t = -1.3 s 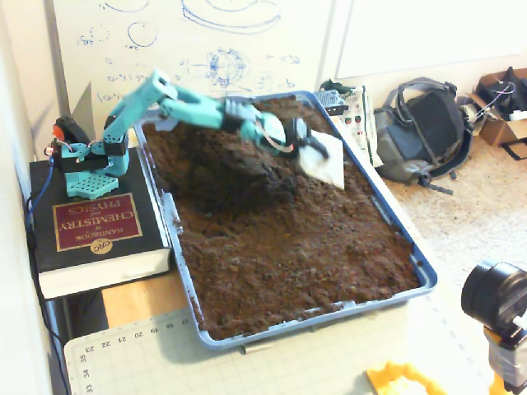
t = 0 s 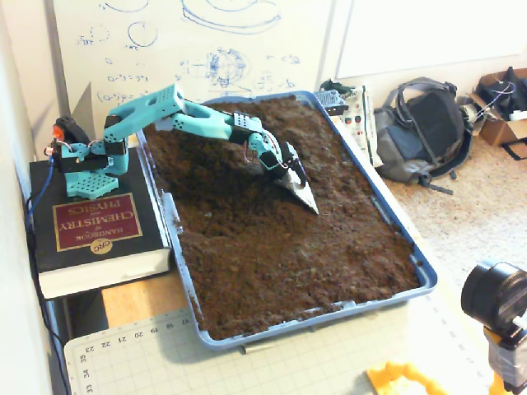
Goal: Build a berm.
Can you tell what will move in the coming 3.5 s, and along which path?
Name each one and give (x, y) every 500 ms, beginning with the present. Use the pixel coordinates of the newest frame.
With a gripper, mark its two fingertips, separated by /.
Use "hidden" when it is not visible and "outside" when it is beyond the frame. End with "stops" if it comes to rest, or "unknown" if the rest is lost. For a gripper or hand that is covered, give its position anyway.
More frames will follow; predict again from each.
white scoop blade: (296, 179) (287, 177) (278, 174) (268, 171) (291, 151) (282, 152) (272, 152) (266, 153)
robot gripper: (304, 184)/(292, 184) (295, 181)/(284, 181) (285, 177)/(275, 178) (276, 174)/(266, 174) (295, 154)/(285, 154) (286, 152)/(276, 155) (277, 151)/(267, 155) (272, 150)/(262, 156)

